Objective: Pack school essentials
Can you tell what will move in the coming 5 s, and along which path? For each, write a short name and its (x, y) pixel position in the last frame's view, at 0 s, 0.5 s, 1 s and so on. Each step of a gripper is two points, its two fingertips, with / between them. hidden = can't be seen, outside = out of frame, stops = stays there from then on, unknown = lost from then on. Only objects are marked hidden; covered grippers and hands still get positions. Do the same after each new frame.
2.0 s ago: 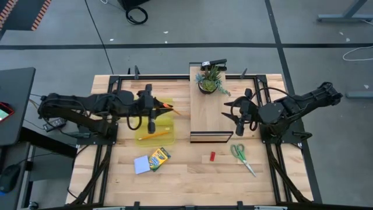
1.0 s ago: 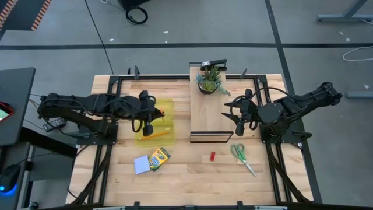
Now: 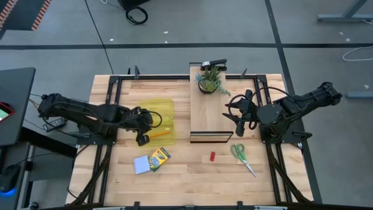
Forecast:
robot's left gripper: (151, 128)/(151, 129) (152, 130)/(153, 131) (153, 132)/(154, 135) (153, 132)/(155, 138) (157, 131)/(158, 137) (159, 128)/(159, 134) (164, 131)/(163, 137) (161, 132)/(161, 139) (160, 131)/(159, 138) (159, 132)/(158, 139) (158, 136)/(156, 142)
robot's right gripper: (223, 114)/(225, 106) (221, 116)/(223, 108) (221, 116)/(223, 107) (224, 117)/(226, 109) (222, 137)/(223, 129) (211, 151)/(211, 142) (206, 161)/(205, 153) (199, 165)/(197, 156) (193, 169)/(189, 162) (200, 167)/(195, 159) (207, 178)/(200, 171)

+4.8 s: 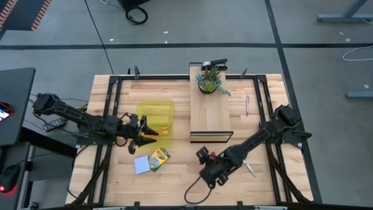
green-handled scissors: (242, 159) (242, 159) (242, 159) (243, 159) (243, 159) (244, 158) (245, 160) hidden (215, 163) (195, 155) (182, 142)
robot's left gripper: (159, 135)/(156, 141) (158, 137)/(155, 143) (158, 137)/(156, 143) (158, 137)/(156, 143) (158, 137)/(156, 143) (158, 137)/(156, 143) (158, 136)/(155, 143) (157, 137)/(155, 144) (157, 135)/(155, 143) (158, 129)/(157, 139) (160, 122)/(158, 130)
robot's right gripper: (207, 173)/(201, 165) (217, 174)/(214, 164) (235, 157)/(237, 150) (239, 150)/(244, 144) (237, 151)/(241, 145) (238, 152)/(241, 149) (238, 153)/(240, 151) (232, 163)/(234, 160) (214, 166)/(215, 162) (192, 158)/(191, 153) (181, 145)/(179, 141)

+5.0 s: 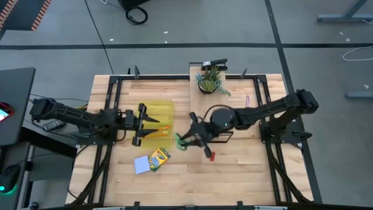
green-handled scissors: (182, 142) (178, 130) (174, 118) (174, 117) (174, 116) (174, 115) (173, 114) (173, 114) (173, 113) (169, 116) (162, 121)
robot's left gripper: (160, 122)/(158, 130) (175, 118)/(174, 127) (178, 110)/(178, 124) (176, 107)/(177, 120) (181, 106)/(182, 119) (187, 108)/(187, 119) (187, 110)/(187, 117) (186, 111)/(186, 116) (184, 111)/(184, 117) (175, 117)/(175, 122) (165, 124)/(165, 128)
robot's right gripper: (181, 145)/(179, 141) (178, 133)/(176, 128) (174, 122)/(174, 117) (174, 117)/(173, 112) (174, 117)/(173, 112) (174, 118)/(173, 112) (174, 117)/(174, 112) (174, 117)/(174, 111) (177, 117)/(177, 107) (198, 121)/(197, 110) (209, 124)/(209, 113)

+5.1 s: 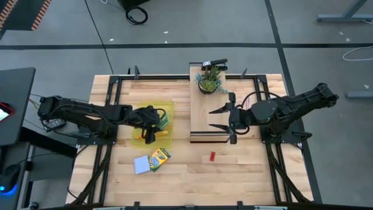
green-handled scissors: (161, 122) (155, 128) (153, 135) (156, 137) stops
robot's left gripper: (163, 126)/(163, 130) (156, 131)/(156, 135) (151, 133)/(150, 137) (151, 131)/(149, 138) (148, 132)/(147, 140) (149, 132)/(148, 138) (151, 129)/(151, 136) stops
robot's right gripper: (210, 124)/(209, 113) (210, 125)/(210, 114) (209, 124)/(210, 113) (209, 124)/(210, 113) (216, 119)/(217, 109) (219, 133)/(218, 123) (213, 146)/(212, 137) (208, 158)/(206, 149) (205, 168)/(204, 159) (208, 164)/(213, 158) (212, 161)/(217, 158)

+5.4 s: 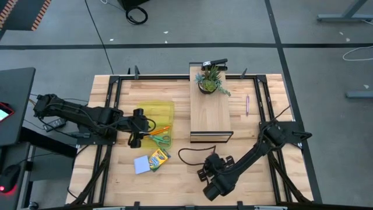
small red eraser: hidden hidden hidden hidden (209, 162) (200, 162) (186, 161) (176, 158) (171, 156) stops
robot's left gripper: (150, 128)/(150, 134) (147, 128)/(147, 134) (146, 128)/(146, 134) (146, 128)/(146, 134) (150, 130)/(148, 136) (153, 147)/(149, 153) (160, 147)/(157, 153) (166, 151)/(163, 155) (170, 152)/(168, 156) stops
robot's right gripper: (208, 163)/(214, 161) (210, 159)/(216, 157) (210, 157)/(216, 156) (212, 159)/(216, 158) (213, 165)/(216, 164) (201, 165)/(203, 163) (185, 161)/(187, 158) (177, 160)/(178, 158) (173, 159)/(174, 156) (169, 158)/(171, 155) (169, 158)/(170, 155)

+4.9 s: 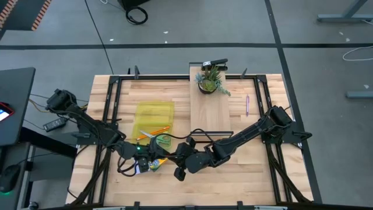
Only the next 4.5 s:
small red eraser: (168, 156) (168, 156) (169, 154) (167, 147) (163, 136) (162, 129) (164, 129) (164, 130) stops
robot's left gripper: (170, 154)/(169, 155) (170, 154)/(169, 155) (169, 154)/(169, 155) (167, 142)/(167, 143) (161, 124)/(161, 125) (159, 129)/(159, 131) (161, 130)/(161, 131) (162, 130)/(163, 131) (163, 131)/(164, 134) (163, 128)/(165, 136)
robot's right gripper: (169, 158)/(170, 155) (169, 158)/(170, 155) (169, 158)/(172, 151) (182, 145)/(185, 137) (206, 114)/(210, 105) (217, 103)/(221, 93) (221, 100)/(225, 91) stops

